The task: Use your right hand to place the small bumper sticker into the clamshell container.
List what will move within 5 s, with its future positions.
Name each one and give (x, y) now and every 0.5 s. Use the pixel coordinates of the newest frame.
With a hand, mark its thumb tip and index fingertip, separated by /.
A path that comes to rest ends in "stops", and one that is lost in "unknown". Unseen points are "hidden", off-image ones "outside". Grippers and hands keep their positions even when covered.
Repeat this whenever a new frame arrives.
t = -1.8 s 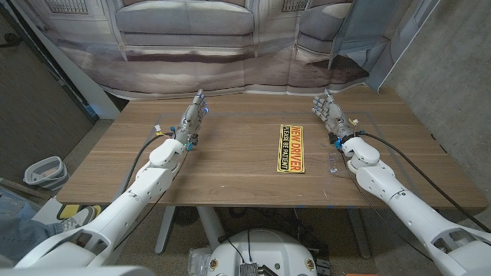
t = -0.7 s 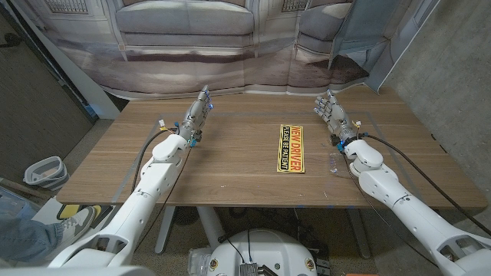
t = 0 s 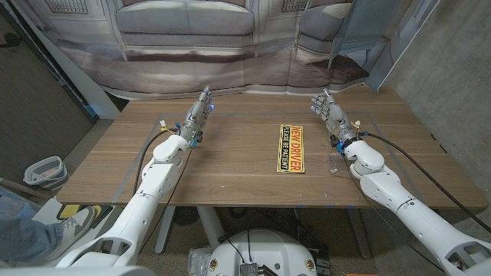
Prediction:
right robot hand: (325, 90)/(315, 96) (323, 89)/(312, 95) (321, 87)/(310, 94) (317, 89)/(307, 94) (314, 90)/(304, 94) (311, 92)/(302, 94) (306, 94)/(300, 95) (299, 97)/(296, 96) (293, 99)/(292, 96) (289, 102)/(289, 98) (287, 105)/(287, 100)

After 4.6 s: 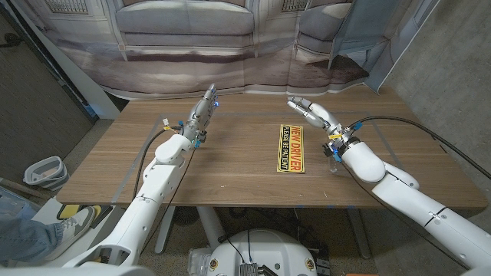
right robot hand: (288, 103)/(288, 98) (286, 106)/(287, 100) (284, 109)/(286, 102) (282, 113)/(285, 103) (281, 116)/(284, 104) (279, 120)/(282, 106) (279, 125)/(282, 108) (279, 129)/(282, 110) (280, 132)/(282, 112) (280, 135)/(282, 113) (281, 138)/(282, 115)

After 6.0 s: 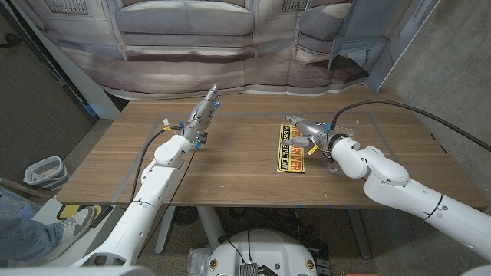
right robot hand: (282, 143)/(284, 117) (283, 145)/(285, 119) (284, 147)/(286, 121) (285, 149)/(285, 123) (286, 151)/(286, 126) (287, 153)/(287, 128) (288, 154)/(289, 130) (288, 155)/(289, 132) (287, 156)/(289, 135) stops

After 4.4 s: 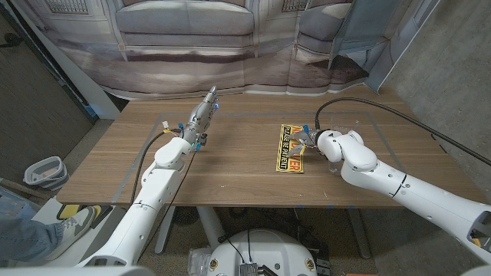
right robot hand: (287, 156)/(289, 136) (287, 156)/(289, 136) (288, 154)/(290, 137) (289, 153)/(290, 138) (290, 152)/(291, 138) (291, 150)/(291, 138) (290, 148)/(291, 137) (290, 146)/(291, 136) (290, 144)/(291, 134) (289, 141)/(292, 132) (290, 138)/(292, 129)

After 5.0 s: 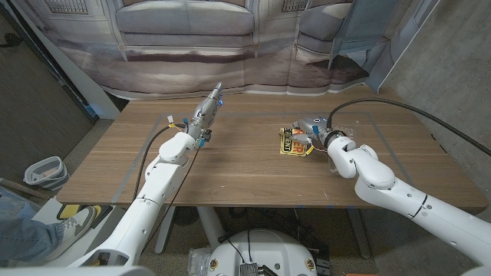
yellow and black bumper sticker: (294, 141) (295, 137) (295, 134) (295, 131) (296, 128) (296, 126) (298, 122) (301, 119) (305, 115) (309, 112) (314, 110)
right robot hand: (290, 138)/(292, 129) (290, 135)/(293, 126) (291, 132)/(294, 124) (292, 129)/(294, 121) (294, 126)/(295, 119) (295, 124)/(297, 116) (298, 121)/(299, 113) (301, 118)/(302, 110) (305, 114)/(306, 107) (309, 111)/(312, 103) (315, 109)/(319, 100)

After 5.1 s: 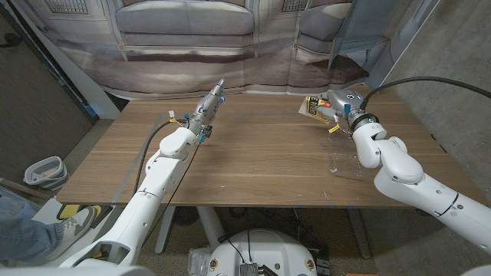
yellow and black bumper sticker: (315, 110) (320, 109) (326, 109) (331, 110) (336, 111) (340, 113) (342, 114) (343, 115) (346, 118) (347, 121) (345, 123)
right robot hand: (316, 108)/(320, 100) (321, 107)/(325, 99) (326, 107)/(330, 99) (332, 108)/(336, 100) (337, 110)/(341, 101) (341, 111)/(345, 103) (343, 112)/(346, 104) (344, 114)/(348, 105) (345, 116)/(350, 106) (345, 118)/(353, 106) (344, 119)/(355, 106)

